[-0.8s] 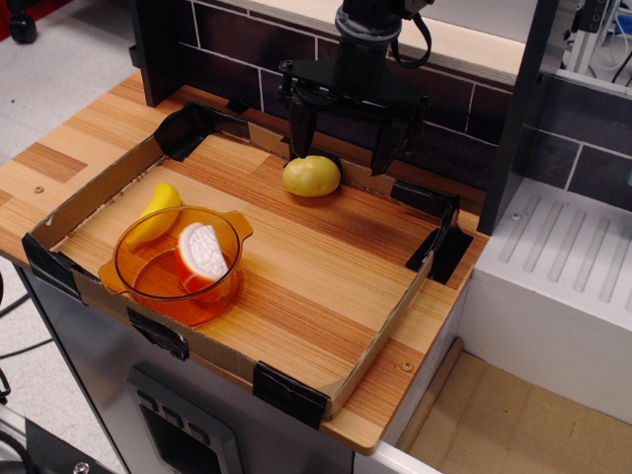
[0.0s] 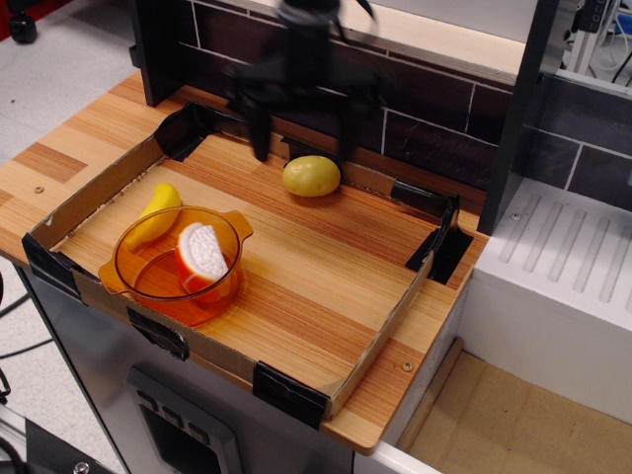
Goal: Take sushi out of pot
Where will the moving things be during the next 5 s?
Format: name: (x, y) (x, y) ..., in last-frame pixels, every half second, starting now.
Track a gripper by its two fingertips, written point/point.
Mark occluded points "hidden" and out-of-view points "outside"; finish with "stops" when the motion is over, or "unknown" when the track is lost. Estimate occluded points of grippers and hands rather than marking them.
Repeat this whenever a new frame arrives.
salmon sushi piece: (201, 260) (201, 260) (201, 260) (201, 259) (201, 259) (200, 259) (190, 263) (181, 267) (171, 255) (180, 182) (263, 185)
black robot gripper: (261, 159)/(345, 161) (194, 209)/(283, 202) (128, 259)/(221, 243) (109, 278)/(201, 257) (121, 276)/(208, 252) (132, 275)/(214, 250) (138, 280)/(211, 259) (144, 286)/(208, 268) (141, 274)/(202, 257) (151, 203)/(212, 183) (234, 200)/(292, 188)

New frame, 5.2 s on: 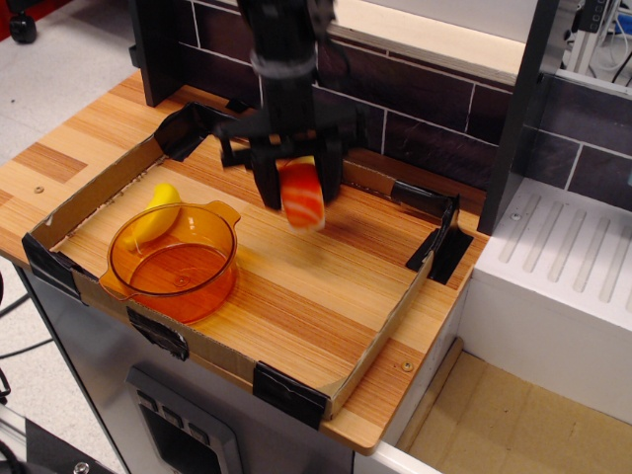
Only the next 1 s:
salmon sushi piece: (302, 197) (347, 222) (370, 232)
black robot gripper: (274, 208)/(330, 200) (318, 234)/(373, 230) (338, 246)/(398, 245)

